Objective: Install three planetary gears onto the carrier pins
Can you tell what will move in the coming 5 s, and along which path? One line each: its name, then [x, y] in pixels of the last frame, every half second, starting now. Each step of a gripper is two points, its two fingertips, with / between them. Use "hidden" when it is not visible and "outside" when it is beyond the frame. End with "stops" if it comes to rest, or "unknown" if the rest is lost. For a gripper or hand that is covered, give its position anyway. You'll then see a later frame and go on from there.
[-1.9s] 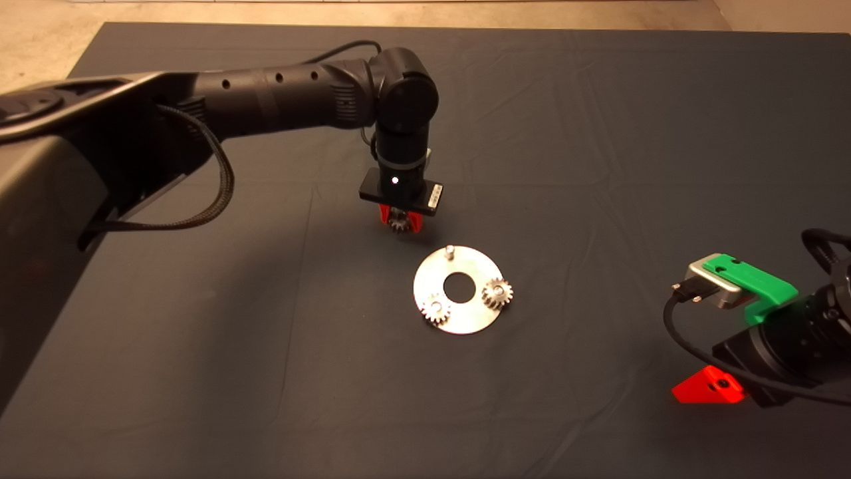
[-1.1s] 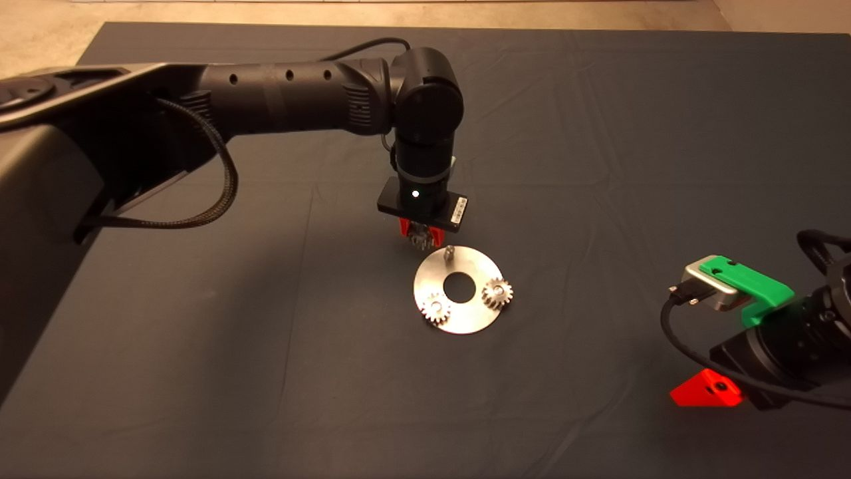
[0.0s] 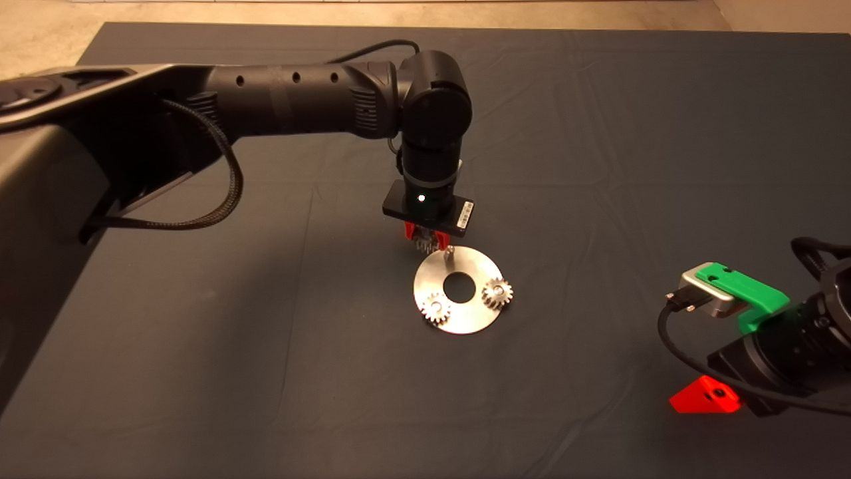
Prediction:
small silver gear: [427, 242] [439, 245] [446, 247] [449, 249] [453, 248] [453, 251] [451, 254] [450, 252] stops
robot's left gripper: [422, 242]/[438, 246] [436, 248]/[452, 251] [443, 249]/[458, 252] [446, 250]/[462, 254] [453, 250]/[469, 253] [450, 253]/[465, 256] [448, 256]/[463, 259] [447, 253]/[462, 256] [447, 252]/[461, 255] stops

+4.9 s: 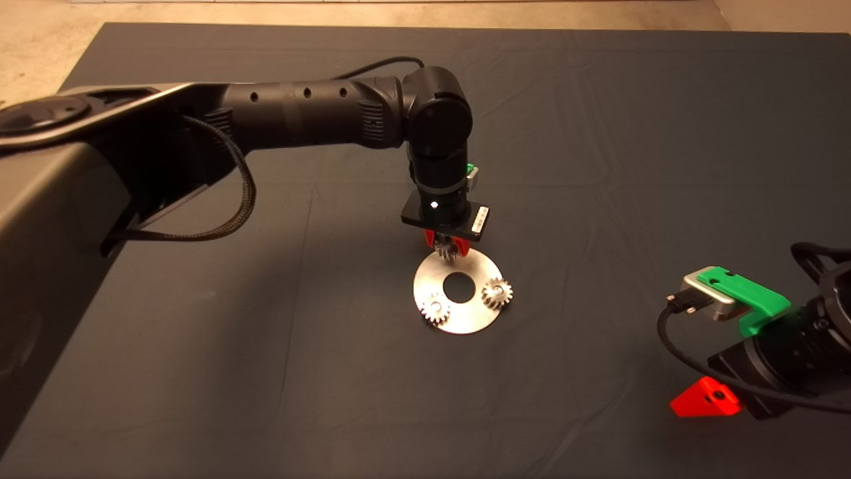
robot's left gripper: [444, 248]/[458, 251] [443, 247]/[458, 250] [444, 251]/[458, 254] [444, 251]/[458, 254] [443, 251]/[459, 254] [441, 250]/[461, 254] [437, 247]/[463, 252] [431, 237]/[463, 243] [429, 232]/[465, 238] [417, 199]/[460, 207] [401, 211]/[449, 220]

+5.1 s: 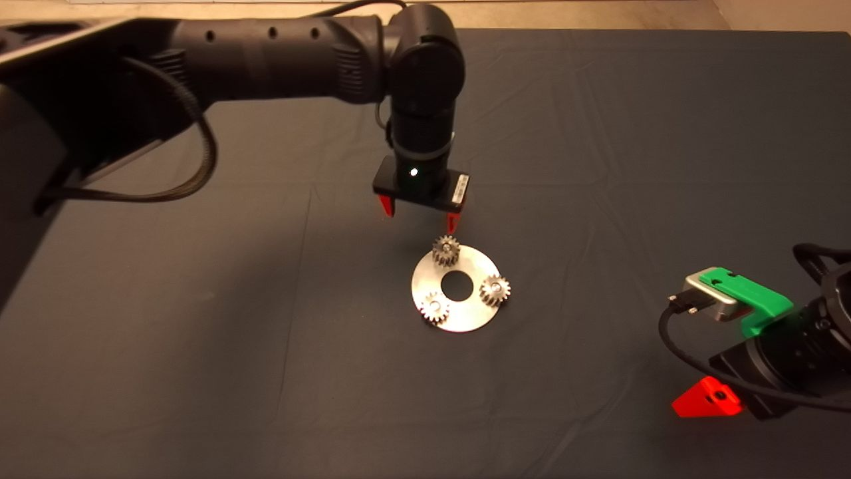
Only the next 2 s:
robot's left gripper: [398, 217]/[446, 226] [339, 284]/[396, 291] [313, 342]/[377, 347] [272, 383]/[341, 385] [266, 389]/[336, 390]
robot's right gripper: [684, 409]/[745, 379] [685, 410]/[746, 380] [686, 418]/[751, 391] [668, 427]/[734, 397] [664, 428]/[730, 398]

